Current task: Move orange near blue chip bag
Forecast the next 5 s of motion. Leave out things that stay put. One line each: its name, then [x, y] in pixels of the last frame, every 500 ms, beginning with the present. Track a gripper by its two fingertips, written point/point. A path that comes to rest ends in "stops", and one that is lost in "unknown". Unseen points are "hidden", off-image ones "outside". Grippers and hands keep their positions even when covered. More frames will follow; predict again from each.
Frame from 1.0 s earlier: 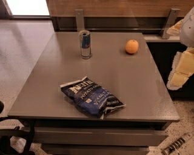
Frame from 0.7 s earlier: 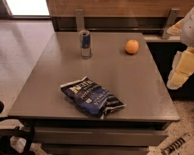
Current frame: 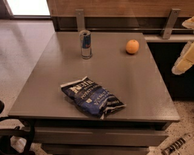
robot gripper: [175, 72]/[183, 24] [169, 63]/[188, 24] [161, 57]/[188, 27] [159, 56]/[187, 27] [154, 52]/[179, 27] [148, 49]/[170, 28] [140, 48]/[158, 30] [135, 50]/[151, 34] [129, 51]/[145, 37] [125, 52]/[140, 38] [123, 50]/[134, 40]

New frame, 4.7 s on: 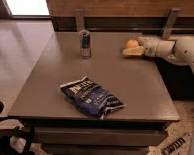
orange: [132, 47] [132, 45] [131, 44] [130, 44] [130, 44] [134, 43] [141, 44] [148, 52] [148, 64] [146, 76] [144, 87]
robot gripper: [124, 52]/[139, 39] [123, 49]/[131, 40] [123, 48]/[128, 41] [123, 47]/[127, 41] [122, 47]/[127, 41] [126, 47]/[131, 40] [132, 47]/[137, 40] [138, 56]/[143, 47] [138, 69]/[143, 58] [136, 83]/[139, 70] [135, 95]/[135, 81]

